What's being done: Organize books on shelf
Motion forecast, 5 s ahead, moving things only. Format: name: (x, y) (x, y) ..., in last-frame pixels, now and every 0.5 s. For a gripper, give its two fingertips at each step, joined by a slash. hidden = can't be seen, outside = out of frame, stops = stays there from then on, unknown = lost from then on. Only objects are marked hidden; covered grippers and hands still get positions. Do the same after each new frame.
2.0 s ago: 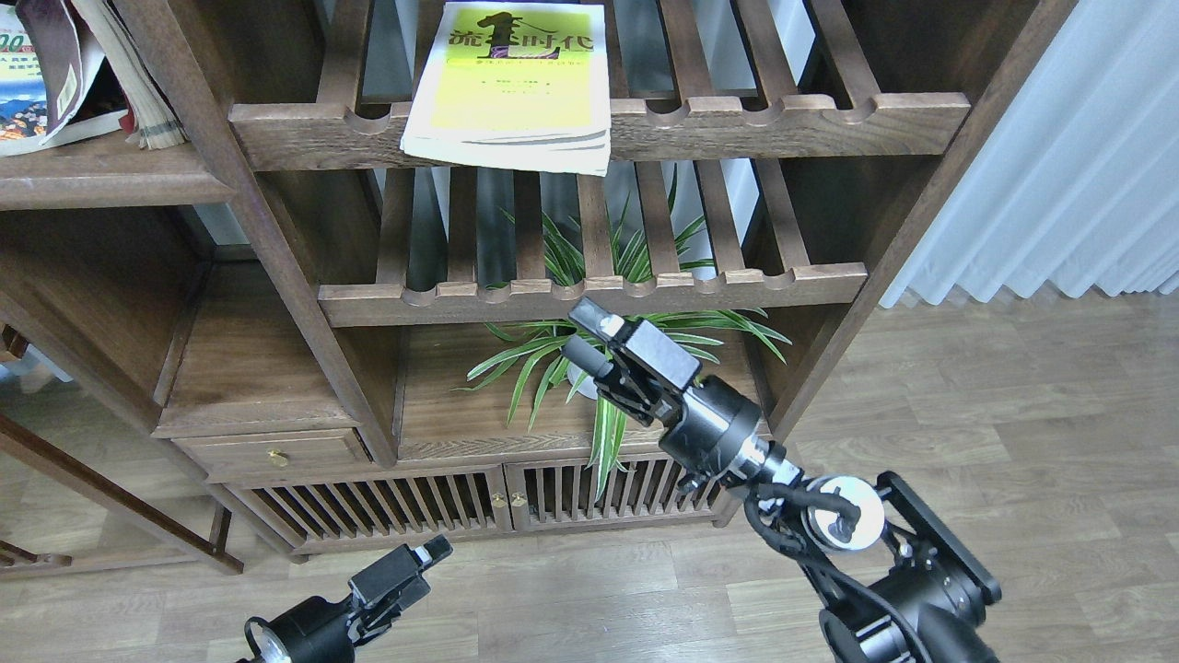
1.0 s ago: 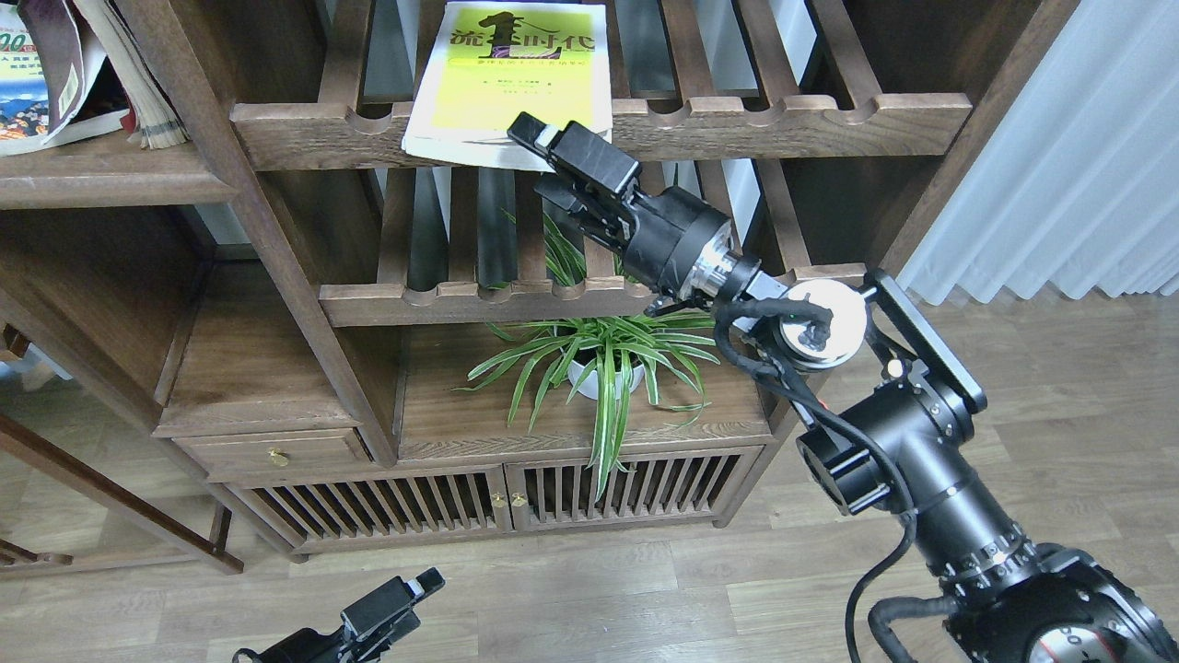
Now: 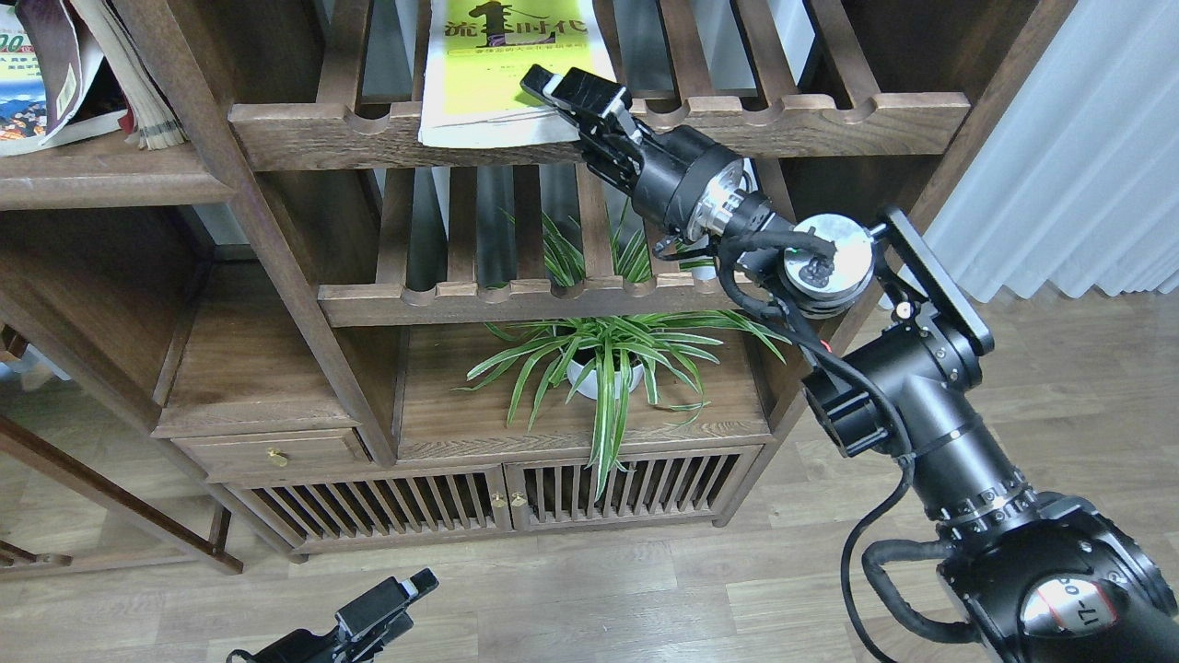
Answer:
yellow-green book with white border: (510, 63) (494, 78) (514, 114) (544, 160) (558, 243) (540, 257) (522, 265) (525, 266) (549, 308) (402, 389) (191, 318)
robot's left gripper: (413, 568)/(456, 636) (404, 567)/(448, 633) (391, 528)/(440, 589) (410, 395)/(471, 454) (381, 339)/(449, 401) (418, 299)/(487, 362) (477, 257)/(539, 314) (532, 278)/(532, 278) (552, 319)/(552, 319) (381, 413)/(381, 413) (195, 339)/(195, 340)
robot's right gripper: (552, 89)/(529, 119) (526, 83)/(526, 83) (553, 127)/(553, 127) (583, 255)/(583, 255) (599, 338)/(598, 339) (584, 351)/(584, 351) (561, 357)/(561, 357) (551, 363)/(550, 364) (594, 353)/(538, 430) (611, 399)/(561, 466) (615, 404)/(566, 470)

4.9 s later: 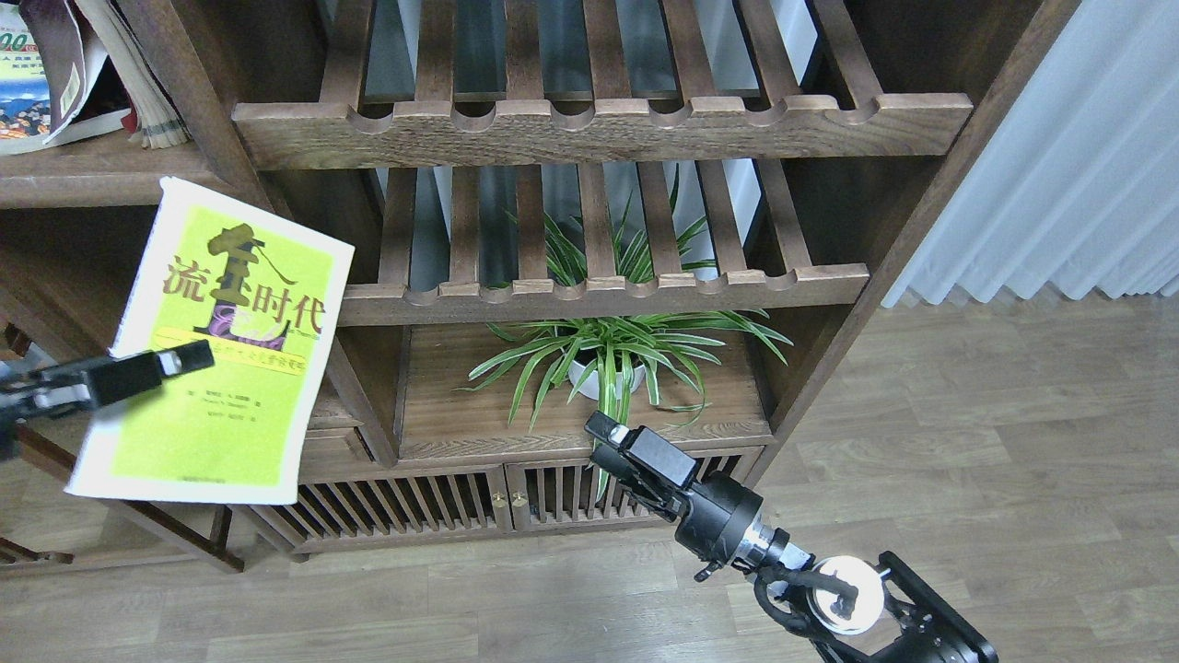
yellow-green book with white border: (214, 344) (102, 216) (6, 102) hidden hidden hidden (48, 38) (48, 52) (48, 63) stops
robot's left gripper: (239, 368)/(239, 368) (59, 208)/(59, 209) outside outside outside outside outside outside outside outside outside
robot's right gripper: (614, 404)/(564, 471) (620, 394)/(571, 458) (618, 380)/(570, 445) (618, 388)/(569, 452) (620, 402)/(571, 466) (623, 416)/(574, 480) (627, 426)/(578, 489) stops

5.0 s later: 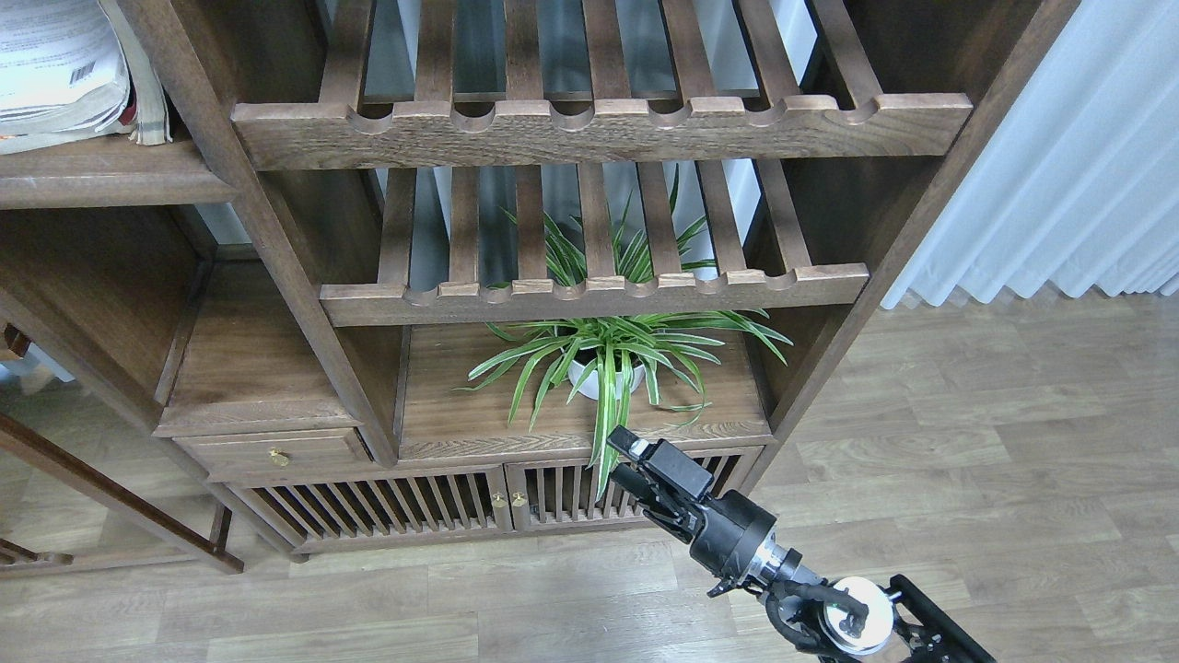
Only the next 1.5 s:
robot's left gripper: outside outside (143, 452)/(132, 548) (342, 479)/(374, 548)

